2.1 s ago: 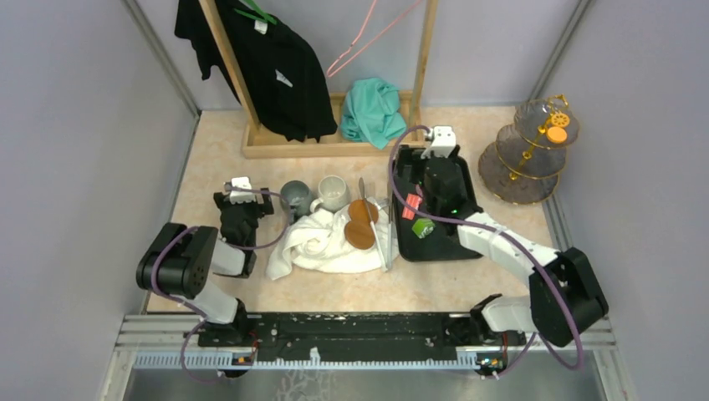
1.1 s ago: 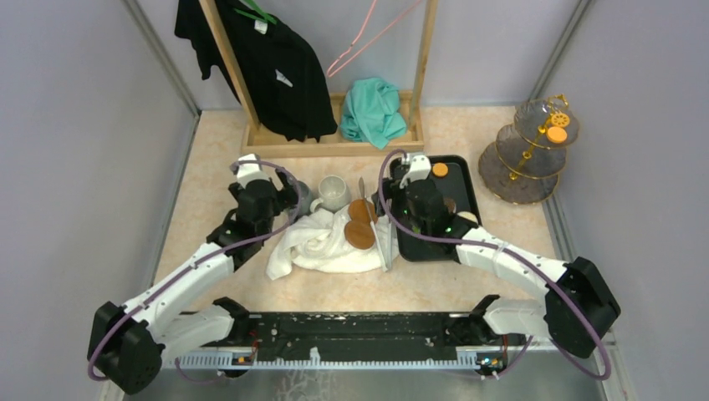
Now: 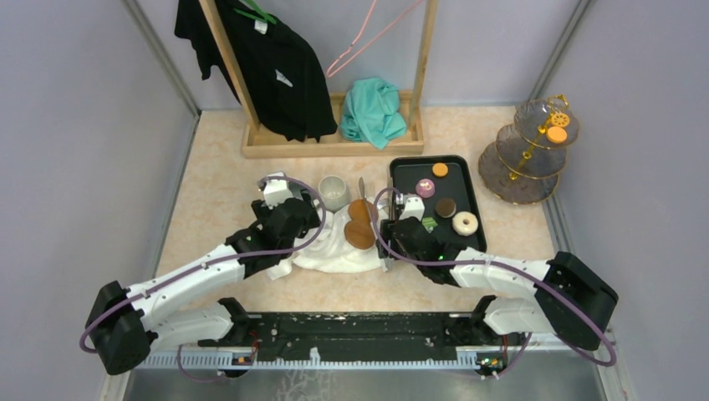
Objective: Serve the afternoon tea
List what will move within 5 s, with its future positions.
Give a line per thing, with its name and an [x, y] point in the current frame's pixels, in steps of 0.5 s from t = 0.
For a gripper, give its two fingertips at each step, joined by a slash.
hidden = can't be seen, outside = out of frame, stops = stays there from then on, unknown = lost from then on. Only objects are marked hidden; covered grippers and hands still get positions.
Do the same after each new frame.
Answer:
metal tongs: [381, 226] [381, 225] [380, 223] [380, 223] [381, 222] [384, 219] [403, 217] [422, 222] [426, 228] [425, 232] [424, 236]
right gripper: [378, 225]/[401, 223] [374, 226]/[395, 224] [374, 226]/[392, 224] [374, 227]/[392, 224] [376, 226]/[392, 223] [379, 223]/[396, 220] [397, 223]/[414, 220] [416, 227]/[433, 224] [419, 232]/[435, 230] [418, 235]/[434, 234] [416, 238]/[432, 238]

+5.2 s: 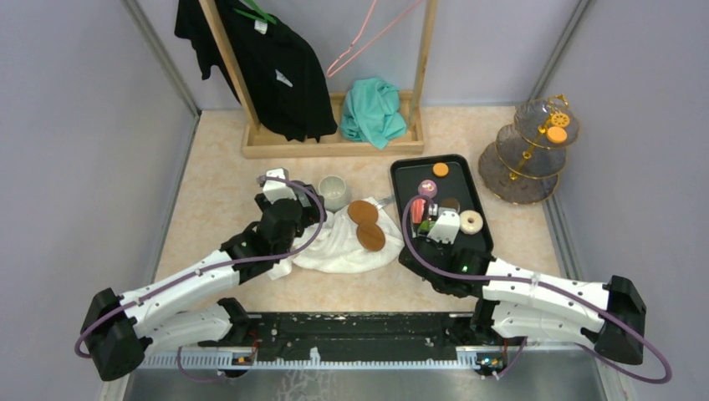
metal tongs: [423, 238] [423, 238] [422, 238] [421, 237] [421, 234] [421, 232] [422, 237] [421, 235] [418, 232] [424, 223] [441, 198]
red cake slice: [418, 209] [418, 209] [417, 210] [417, 210] [417, 210] [417, 210] [417, 210] [416, 209] [411, 208] [416, 194] [441, 167]
right gripper: [415, 239]/[431, 239] [415, 239]/[431, 239] [415, 239]/[430, 238] [414, 238]/[429, 237] [413, 235]/[429, 234] [413, 233]/[429, 232] [415, 238]/[430, 236] [414, 236]/[429, 234] [411, 233]/[426, 231] [417, 227]/[432, 225] [433, 210]/[448, 209]

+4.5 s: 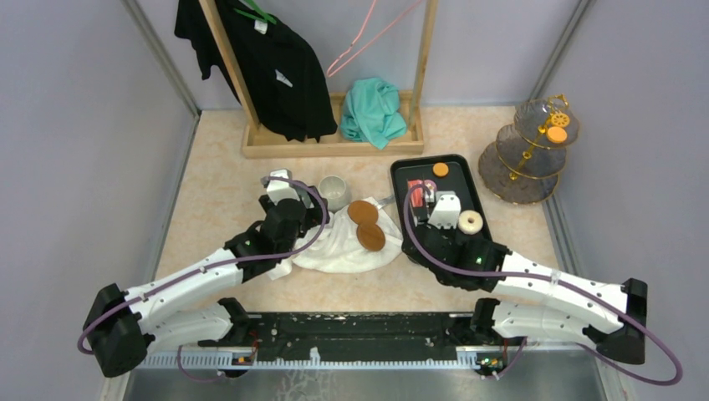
metal tongs: [424, 223] [442, 196] [456, 194] [459, 190] [467, 185] [475, 184] [482, 182] [488, 179] [489, 176] [490, 171] [490, 170]
red cake slice: [417, 193] [443, 165] [464, 170] [466, 162] [476, 158] [486, 158] [493, 159] hidden hidden hidden hidden
left gripper: [261, 197]/[312, 187] [261, 197]/[312, 187] [269, 193]/[320, 185] [269, 191]/[320, 183] stops
right gripper: [418, 227]/[432, 225] [434, 208]/[450, 208] [447, 196]/[462, 200] [451, 187]/[465, 192] [461, 180]/[475, 186] [469, 178]/[484, 184] [476, 177]/[490, 183] [483, 174]/[496, 180] [483, 172]/[496, 177] [483, 167]/[496, 173] [483, 165]/[497, 171]

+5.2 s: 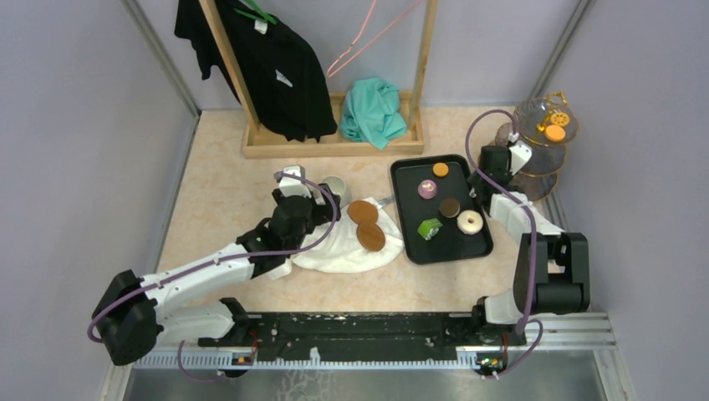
metal tongs: [490, 170] [484, 175] [484, 180] [475, 193] [466, 205] [457, 218] [449, 230] [440, 242] [431, 255] [425, 263] [426, 262]
right gripper: [483, 165]/[497, 171] [476, 171]/[492, 176] [476, 176]/[493, 183] [468, 189]/[484, 195] [459, 202]/[476, 208] [450, 215]/[467, 220] [441, 228]/[458, 233] [432, 241]/[449, 245] [423, 254]/[441, 258] [417, 263]/[435, 267] [418, 262]/[435, 265]

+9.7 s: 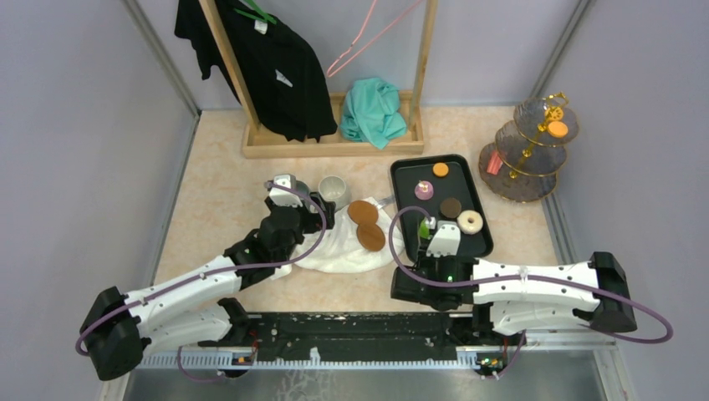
metal tongs: [423, 255] [421, 251] [421, 241] [422, 240] [423, 246] [423, 252] [423, 256] [433, 247] [443, 237] [451, 218] [455, 206]
green cake slice: [425, 227] [420, 224] [417, 218] [417, 216] [417, 217] [418, 218] [419, 220] [433, 211] [451, 201] [460, 187] [465, 180]
right gripper: [415, 256]/[431, 256] [413, 252]/[428, 251] [413, 242]/[428, 240] [415, 241]/[430, 238] [415, 247]/[430, 245] [416, 252]/[430, 251] [417, 257]/[431, 256] [425, 251]/[440, 251] [435, 243]/[449, 246] [442, 223]/[456, 226] [448, 207]/[461, 211]

